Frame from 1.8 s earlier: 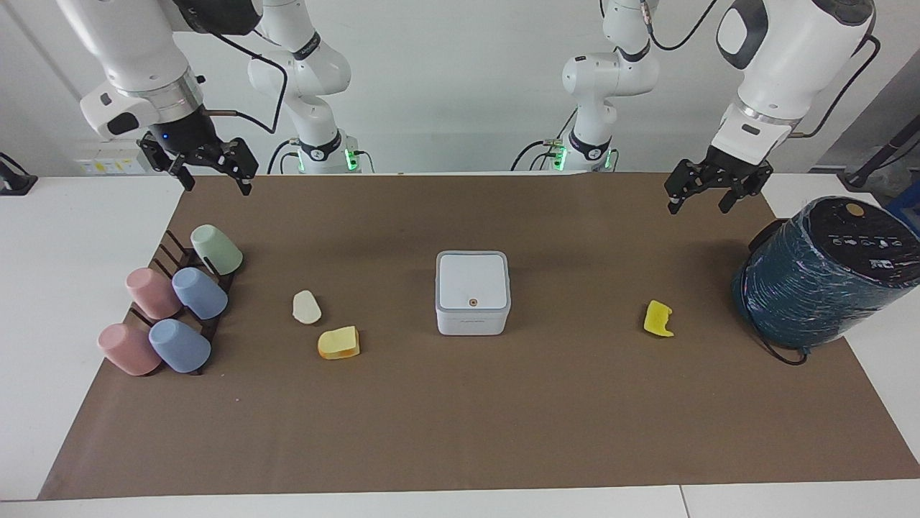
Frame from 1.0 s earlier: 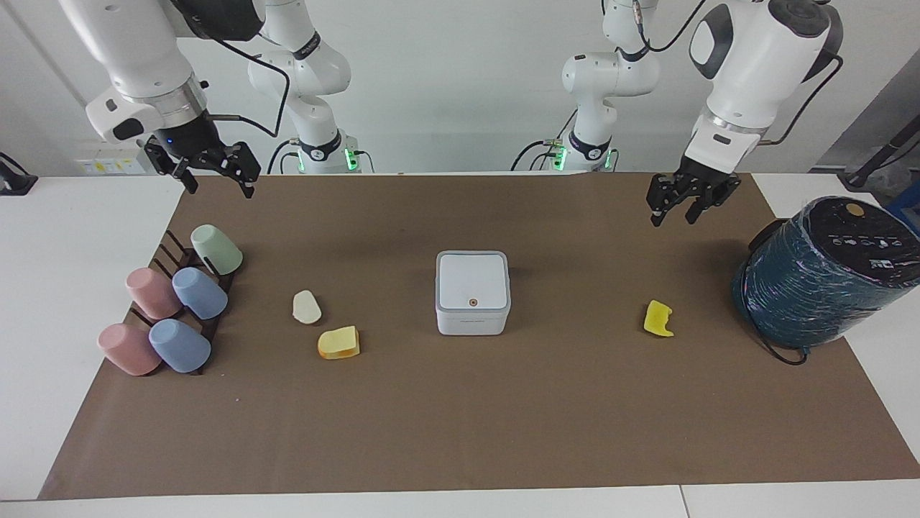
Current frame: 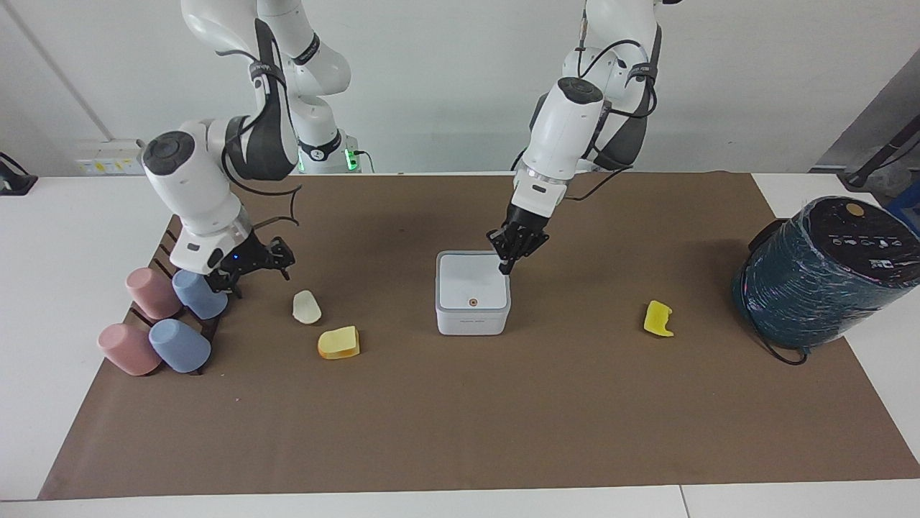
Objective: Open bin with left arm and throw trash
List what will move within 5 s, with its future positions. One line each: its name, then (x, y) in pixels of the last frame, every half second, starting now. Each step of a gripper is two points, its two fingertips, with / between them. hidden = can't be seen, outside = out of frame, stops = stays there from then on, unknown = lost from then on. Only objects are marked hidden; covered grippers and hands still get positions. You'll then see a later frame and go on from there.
off-white food scrap: (306, 307) (306, 307) (307, 308) (304, 299) (305, 268) (354, 248) (436, 266) (466, 274) (473, 281) (483, 292) (484, 292)
robot's left gripper: (505, 273)/(506, 272) (481, 283)/(482, 283) (483, 300)/(483, 300) (483, 307)/(483, 307) (488, 303)/(489, 303) (540, 301)/(541, 301) (595, 312)/(606, 308) (656, 317)/(689, 310) (650, 315)/(682, 308) (650, 315)/(670, 311) (650, 318)/(651, 318)
robot's right gripper: (241, 293)/(285, 277) (281, 321)/(318, 301) (297, 318)/(321, 306) (303, 307)/(310, 304) (300, 265)/(305, 263) (353, 243)/(358, 242) (444, 269)/(449, 268) (462, 272)/(476, 271) (445, 270)/(482, 267) (439, 273)/(478, 268) (350, 314)/(396, 299)

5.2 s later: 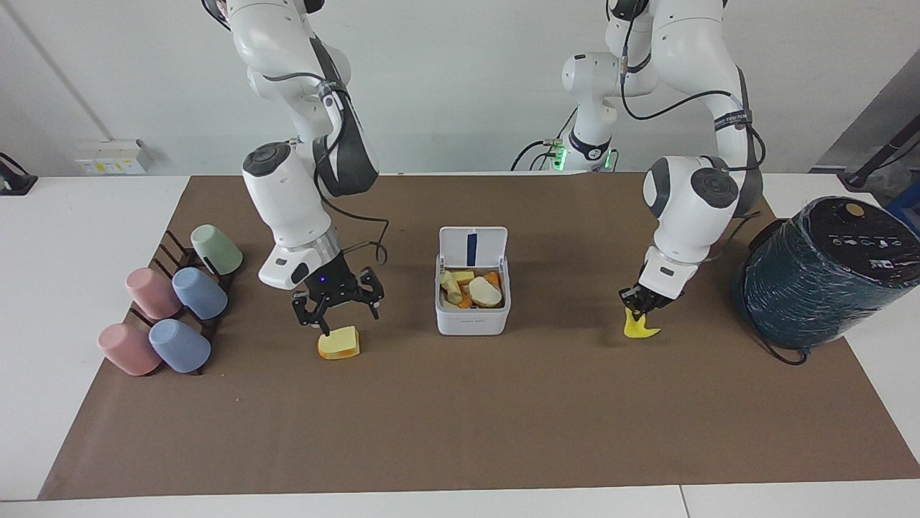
yellow bread-like chunk: (339, 342) (339, 342) (339, 344) (338, 340) (370, 317) (451, 291) (492, 281) (478, 284) (479, 282) stops
bright yellow peel: (638, 324) (583, 304) (514, 293) (491, 292) (492, 294) (492, 294) (488, 297) (472, 299) (477, 296) (487, 293) (487, 292)
robot's left gripper: (637, 318)/(639, 318) (582, 298)/(584, 298) (508, 276)/(512, 274) (488, 275)/(523, 264) (530, 283)/(567, 268) (662, 282)/(700, 271) (718, 244)/(765, 237) (726, 237)/(773, 229) (724, 234)/(772, 228) (704, 234)/(753, 229) (705, 233)/(754, 229)
robot's right gripper: (330, 334)/(375, 319) (328, 359)/(369, 345) (322, 360)/(351, 348) (334, 354)/(337, 353) (345, 318)/(348, 317) (451, 297)/(453, 297) (483, 290)/(485, 290) (462, 294)/(465, 294) (438, 285)/(474, 280) (329, 283)/(379, 282) (251, 230)/(303, 232)

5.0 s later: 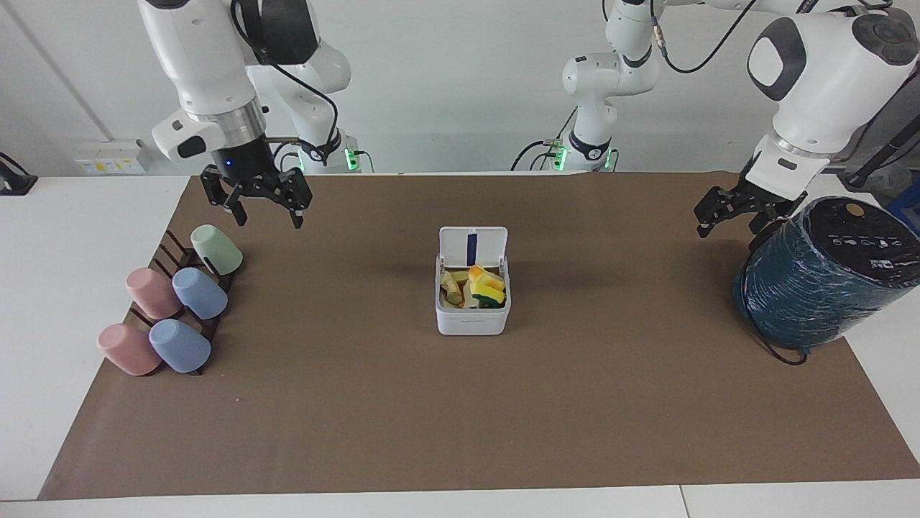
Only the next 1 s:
robot's right gripper: (246, 223)/(297, 226) (207, 175)/(258, 181) (207, 176)/(259, 181)

